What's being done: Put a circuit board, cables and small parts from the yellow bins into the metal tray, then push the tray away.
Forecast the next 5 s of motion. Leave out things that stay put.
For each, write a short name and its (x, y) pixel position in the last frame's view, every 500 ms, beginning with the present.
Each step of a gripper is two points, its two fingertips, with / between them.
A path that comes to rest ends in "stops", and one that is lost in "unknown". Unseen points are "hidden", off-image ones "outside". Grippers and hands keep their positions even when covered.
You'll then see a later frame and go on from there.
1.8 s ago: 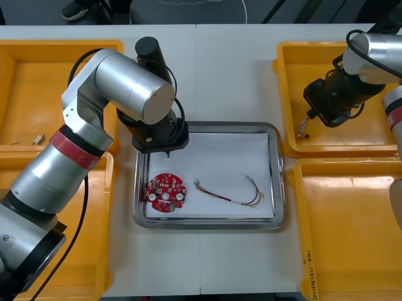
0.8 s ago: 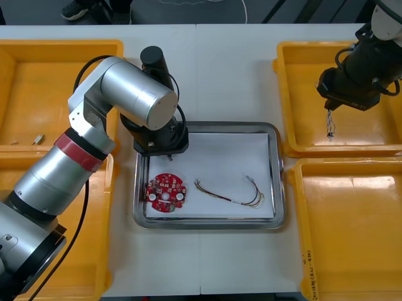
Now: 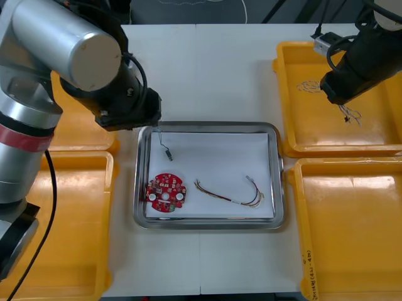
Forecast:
grey twisted wire bundle: (333, 99) (324, 99) (297, 104) (256, 118) (244, 131) (238, 143) (234, 152) stops
robot's left gripper: (159, 127)/(137, 130) (109, 103)/(87, 107) (63, 104)/(40, 103) (25, 120)/(3, 116) (29, 133)/(10, 128) (45, 128)/(27, 124) (51, 133)/(34, 129) (50, 135)/(33, 131) (47, 137)/(29, 134) (50, 139)/(32, 136) (51, 139)/(37, 136)
robot's right gripper: (329, 102)/(330, 101) (330, 100)/(330, 99) (298, 105)/(298, 104) (256, 121)/(256, 120) (235, 139)/(235, 138) (232, 147)/(232, 146) (232, 155)/(234, 147) (233, 159)/(237, 141) (238, 154)/(242, 135) (276, 129)/(286, 112) (292, 118)/(309, 108)

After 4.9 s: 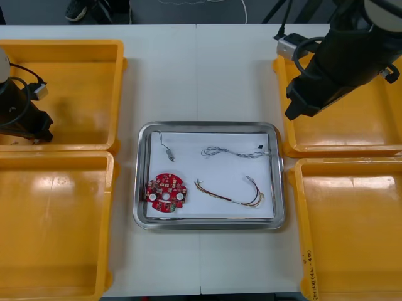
small silver motor with wire: (34, 141) (29, 128) (25, 115) (20, 102) (54, 104) (95, 113) (137, 130) (161, 143) (175, 153) (181, 156) (177, 156)
robot's left gripper: (53, 139)/(35, 136) (47, 138)/(43, 137) (47, 117)/(43, 117) (36, 94)/(32, 93) (57, 86)/(52, 87) (109, 104)/(104, 105) (148, 115)/(143, 116) (168, 137)/(164, 138) (188, 144)/(183, 145) (188, 147)/(183, 148) (186, 146)/(181, 147)
robot's right gripper: (286, 120)/(303, 109) (325, 137)/(345, 130) (355, 158)/(377, 157) (367, 167)/(391, 167) (359, 171)/(382, 174) (354, 173)/(378, 178) (354, 176)/(378, 181) (354, 178)/(377, 182) (352, 179)/(376, 183) stops

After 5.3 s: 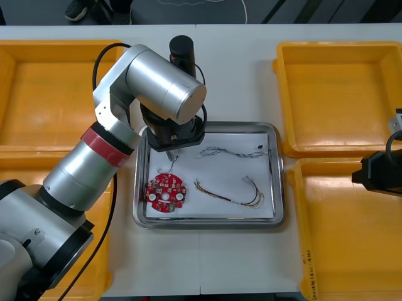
robot's left gripper: (192, 145)/(173, 148) (183, 125)/(162, 129) (149, 106)/(126, 110) (98, 120)/(76, 120) (61, 131)/(38, 134) (40, 139)/(16, 141) (29, 151)/(5, 152) (27, 156)/(3, 156) stops
robot's right gripper: (350, 180)/(373, 184) (350, 180)/(373, 184) (349, 180)/(372, 185) (343, 185)/(366, 184) (334, 195)/(356, 189) (298, 198)/(316, 183) (278, 210)/(289, 189) (258, 211)/(267, 190) (244, 218)/(250, 196) (230, 228)/(234, 205) (220, 231)/(223, 208)

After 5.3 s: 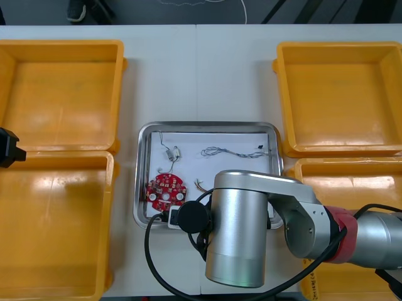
small grey motor with wire: (167, 150) (167, 150) (167, 150) (169, 146) (170, 143) (168, 140) (170, 131) (173, 122) (175, 114) (171, 101) (164, 90)
small silver motor with wire: (174, 157) (174, 157) (174, 157) (176, 153) (176, 150) (175, 147) (177, 138) (179, 129) (181, 120) (177, 108) (170, 97)
grey twisted wire bundle: (234, 152) (234, 152) (234, 152) (235, 150) (235, 146) (234, 142) (235, 134) (236, 125) (237, 117) (233, 106) (225, 94)
metal tray with white liner: (209, 175) (209, 175) (209, 175) (210, 171) (210, 168) (209, 164) (210, 154) (212, 144) (213, 135) (208, 123) (201, 110)
red circuit board: (166, 193) (166, 193) (166, 193) (167, 188) (167, 184) (166, 181) (168, 171) (170, 161) (171, 150) (168, 137) (161, 125)
multicoloured cable: (232, 194) (232, 194) (232, 194) (233, 191) (233, 187) (232, 183) hidden hidden hidden (230, 141) (222, 128)
robot's right gripper: (218, 235)/(220, 212) (215, 235)/(216, 213) (214, 234)/(215, 212) (213, 225)/(214, 219) (213, 222)/(213, 216) (214, 217)/(214, 211) (214, 211)/(214, 205) (213, 201)/(213, 195) (218, 185)/(218, 179) (211, 172)/(211, 167) (203, 158)/(204, 152)

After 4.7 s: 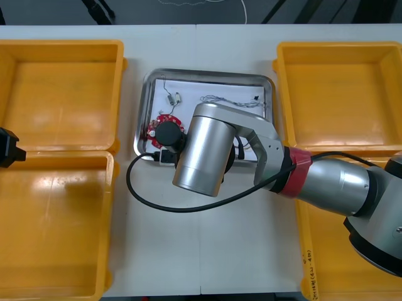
small grey motor with wire: (169, 96) (160, 87) (160, 78) (160, 70) stops
small silver motor with wire: (175, 103) (166, 93) (166, 85) (165, 77) stops
grey twisted wire bundle: (231, 102) (221, 89) (220, 81) (219, 72) hidden hidden hidden (219, 72) stops
metal tray with white liner: (206, 117) (197, 105) (197, 96) (196, 87) stops
red circuit board: (166, 132) (158, 121) (157, 112) (157, 103) stops
multicoloured cable: (227, 136) (218, 123) (217, 114) (216, 106) hidden hidden hidden (216, 106) stops
robot's right gripper: (208, 167)/(208, 161) (201, 152)/(201, 147) (199, 140)/(199, 135) (198, 133)/(198, 128) (200, 137)/(200, 122) (203, 138)/(204, 119) (201, 141)/(200, 120) (235, 140)/(241, 118) (278, 134)/(292, 117) (299, 149)/(320, 142) (357, 173)/(381, 171)

